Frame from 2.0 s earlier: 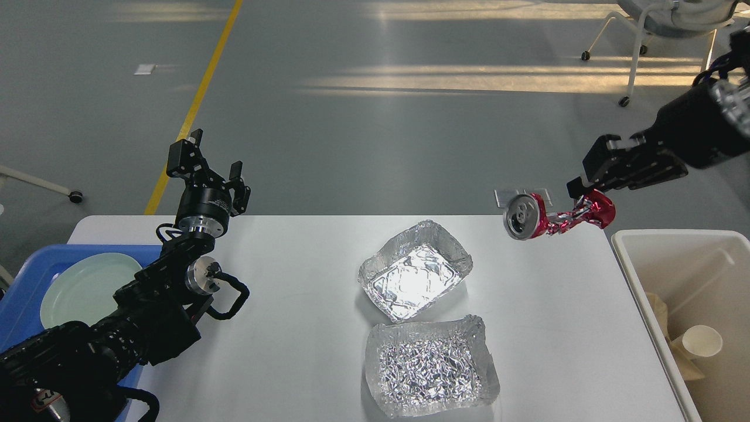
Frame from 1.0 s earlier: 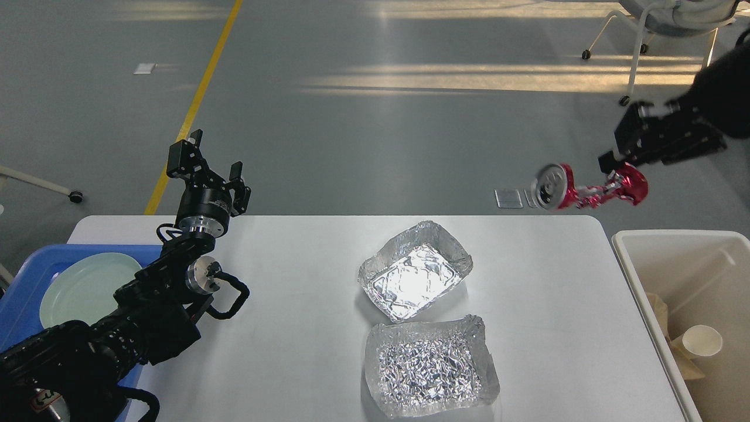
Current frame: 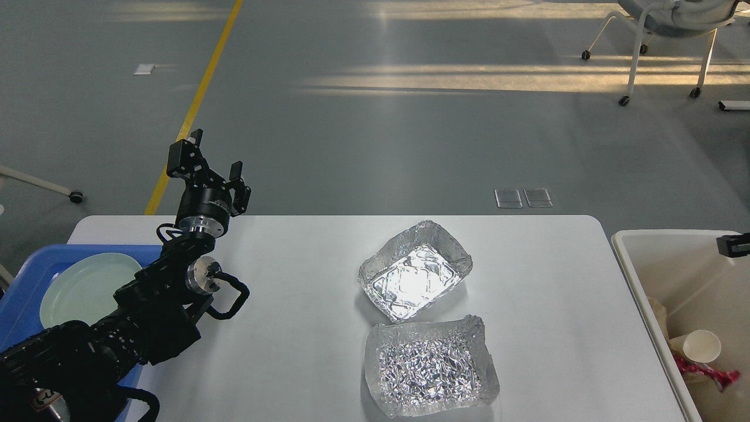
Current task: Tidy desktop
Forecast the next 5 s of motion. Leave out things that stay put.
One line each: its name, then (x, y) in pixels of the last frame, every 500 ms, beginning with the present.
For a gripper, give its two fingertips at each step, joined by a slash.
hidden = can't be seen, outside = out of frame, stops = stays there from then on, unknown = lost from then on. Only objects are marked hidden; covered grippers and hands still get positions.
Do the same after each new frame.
robot's right gripper: (723, 238)/outside (650, 216)/(703, 215) (566, 187)/(617, 206) (566, 122)/(623, 151) (558, 191)/(617, 214) (537, 264)/(590, 285) (538, 310)/(589, 329) (518, 336)/(568, 348) (487, 352)/(535, 362) (469, 362)/(508, 371) (476, 373)/(476, 373)

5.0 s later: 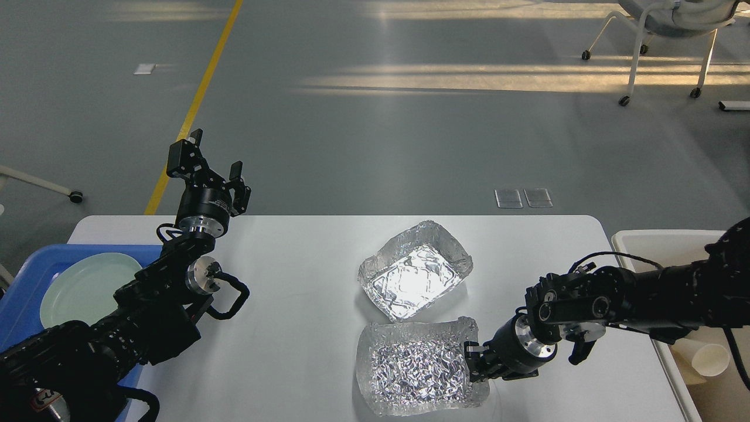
crinkled foil tray: (422, 367) (423, 352) (439, 279) (441, 224) (476, 172) (612, 189) (716, 219) (693, 310) (706, 339) stops
robot's right gripper: (475, 373)/(475, 373) (478, 367)/(478, 367) (505, 307)/(505, 307) (515, 226)/(515, 226) (538, 186)/(538, 186) (674, 202)/(674, 202) outside outside (636, 227)/(693, 225) (541, 209)/(601, 227) (498, 168)/(556, 192)

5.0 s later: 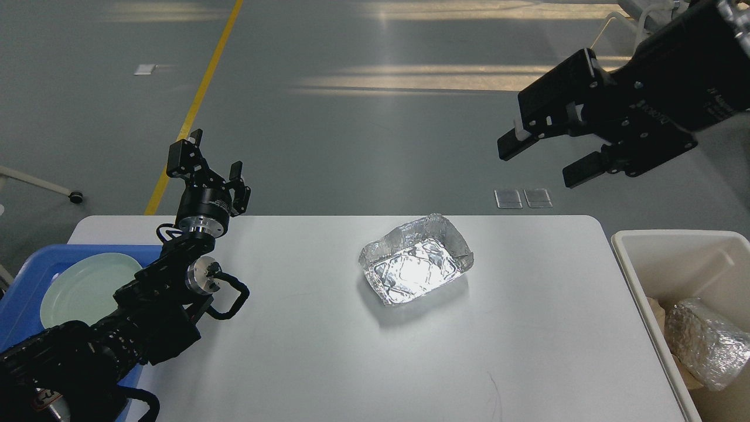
smooth-bottomed foil tray: (416, 259) (416, 259) (416, 259) (416, 259) (416, 259) (416, 259) (419, 267) (463, 228) (491, 137) (569, 176) (665, 262)
robot's right gripper: (496, 153)/(556, 177) (511, 214)/(549, 247) (496, 254)/(516, 294) (473, 269)/(486, 308) (463, 247)/(473, 281) (463, 271)/(464, 273) (456, 281)/(456, 281) (514, 248)/(514, 248) (545, 76)/(545, 76) (601, 111)/(601, 111) (703, 243)/(703, 243)

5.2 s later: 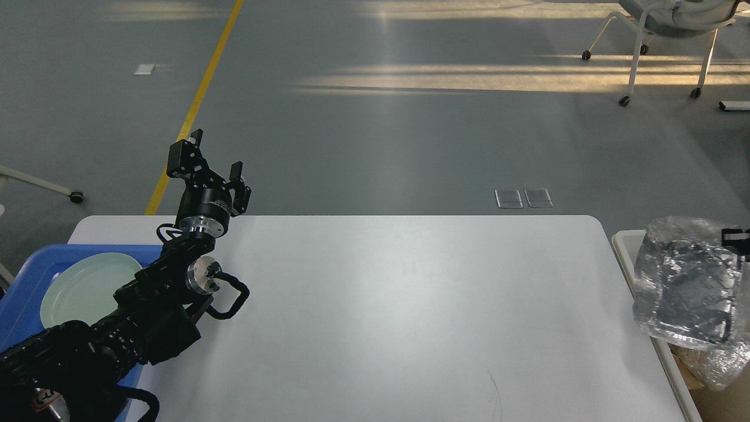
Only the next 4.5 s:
smooth-bottomed foil tray: (693, 282) (716, 329) (702, 393) (703, 395) (703, 396) (703, 396) (703, 396) hidden hidden hidden
robot's right gripper: (743, 252)/(743, 252) outside (714, 231)/outside (581, 189)/(643, 200) (497, 75)/(566, 91) (464, 82)/(510, 108) (423, 74)/(448, 115) (420, 110)/(423, 156) (442, 122)/(423, 165) (450, 136)/(429, 177)

